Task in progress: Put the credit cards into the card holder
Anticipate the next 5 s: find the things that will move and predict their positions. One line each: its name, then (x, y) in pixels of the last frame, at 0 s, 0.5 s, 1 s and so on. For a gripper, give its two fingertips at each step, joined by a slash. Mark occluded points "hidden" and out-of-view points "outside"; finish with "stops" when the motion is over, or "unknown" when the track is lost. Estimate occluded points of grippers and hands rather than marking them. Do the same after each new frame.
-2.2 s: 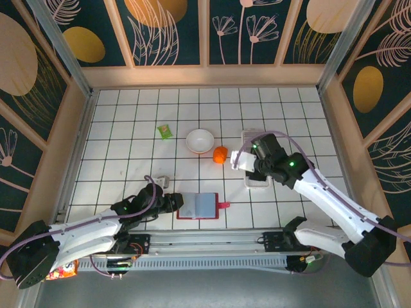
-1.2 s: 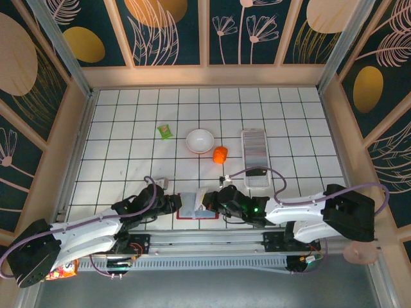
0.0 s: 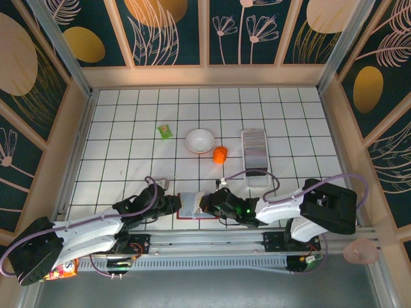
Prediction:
white credit card: (199, 203) (198, 204) (196, 205) (195, 206) (195, 207) (193, 207) (193, 207) stops
robot's right gripper: (201, 202)/(201, 202) (199, 203)/(199, 203) (198, 205)/(198, 205) (193, 204)/(200, 207) (195, 203)/(205, 206) (188, 204)/(199, 205) (194, 205)/(202, 205) (192, 206)/(199, 206) (187, 204)/(196, 204) (200, 211)/(211, 213) (201, 212)/(213, 214)

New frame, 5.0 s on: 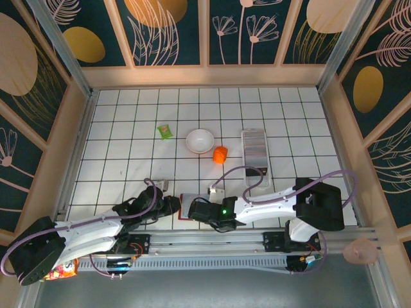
robot's left gripper: (178, 203)/(181, 203) (178, 203)/(181, 203) (168, 198)/(171, 197) (148, 189)/(157, 184) (153, 189)/(164, 184) (168, 196)/(177, 193) (170, 198)/(177, 196) (170, 199)/(176, 197) (165, 197)/(169, 195) (152, 194)/(158, 191) (136, 187)/(146, 180)
robot's right gripper: (201, 212)/(213, 214) (189, 207)/(200, 209) (182, 204)/(192, 207) (170, 196)/(179, 197) (192, 176)/(204, 178) (205, 207)/(216, 209) (203, 208)/(215, 210) (192, 206)/(204, 209) (182, 202)/(193, 205) (174, 200)/(184, 203) (167, 191)/(176, 193)

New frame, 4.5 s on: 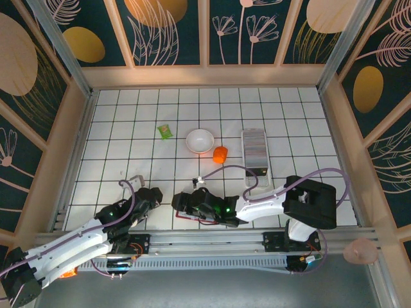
robot's left gripper: (152, 194)/(158, 191) (136, 186)/(146, 180) (162, 192)/(172, 190) (170, 202)/(181, 200) (173, 205)/(184, 204) (176, 205)/(186, 205) (180, 207)/(190, 206) (183, 209)/(192, 208) stops
robot's right gripper: (174, 200)/(184, 203) (167, 191)/(176, 193) (202, 148)/(215, 142) (249, 166)/(257, 148) (254, 169)/(254, 150) (256, 174)/(253, 155) (256, 172)/(253, 159) (256, 170)/(255, 163) (257, 169)/(256, 163) (257, 167)/(257, 163) (259, 167)/(259, 166)

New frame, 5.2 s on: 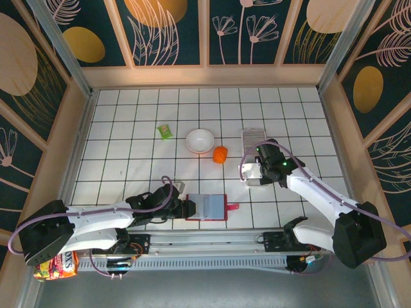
black credit card: hidden hidden hidden (216, 205) (212, 204) (209, 203) (208, 203) (209, 201) (209, 203) (207, 205) (207, 206)
robot's left gripper: (186, 209)/(195, 209) (184, 205)/(194, 204) (180, 198)/(188, 197) (180, 200)/(185, 199) (184, 204)/(188, 203) stops
robot's right gripper: (260, 169)/(260, 169) (246, 157)/(246, 157) (226, 195)/(226, 195) (217, 203)/(217, 203) (213, 203)/(213, 203) (211, 202)/(211, 202) (210, 203)/(210, 203) (211, 201)/(211, 201) (211, 203)/(211, 203) (210, 204)/(210, 204) (209, 205)/(209, 205)

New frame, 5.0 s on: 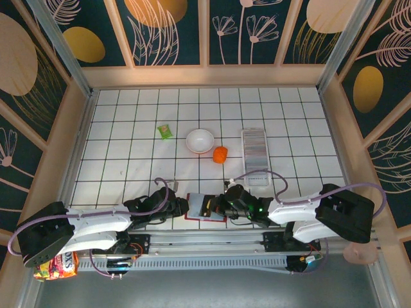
black credit card: (207, 206) (207, 207) (206, 206) (205, 206) (204, 205) (202, 205) (202, 205) (200, 205) (200, 205) (195, 205) (195, 206)
robot's right gripper: (209, 205)/(209, 205) (208, 207)/(208, 207) (207, 207)/(207, 207) (206, 205)/(206, 205) (204, 203)/(207, 204) (203, 204)/(208, 205) (200, 203)/(206, 204) (195, 203)/(203, 204) (199, 202)/(207, 204) (195, 204)/(201, 204) (195, 205)/(202, 205)

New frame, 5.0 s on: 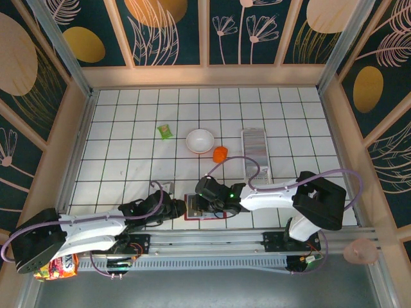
red card holder: (205, 206) (205, 206) (205, 207) (204, 206) (203, 203) (201, 200) (198, 200) (199, 200) (201, 200) stops
black credit card: (195, 206) (195, 206) (196, 207) (194, 206) (194, 201) (193, 198) (190, 198) (191, 197) (192, 196) hidden hidden
robot's left gripper: (182, 207)/(186, 206) (181, 207)/(186, 206) (182, 207)/(188, 206) (183, 207)/(190, 206) (193, 203)/(195, 203) (186, 199)/(187, 199) (185, 199)/(185, 199) (186, 199)/(186, 199) (194, 195)/(201, 194) (205, 199)/(206, 199) (195, 202)/(195, 202)
robot's right gripper: (195, 205)/(202, 205) (202, 205)/(204, 205) (207, 206)/(207, 206) (205, 205)/(205, 205) (205, 205)/(205, 205) (214, 193)/(222, 194) (224, 196)/(229, 197) (223, 197)/(226, 198) (224, 198)/(224, 198) stops

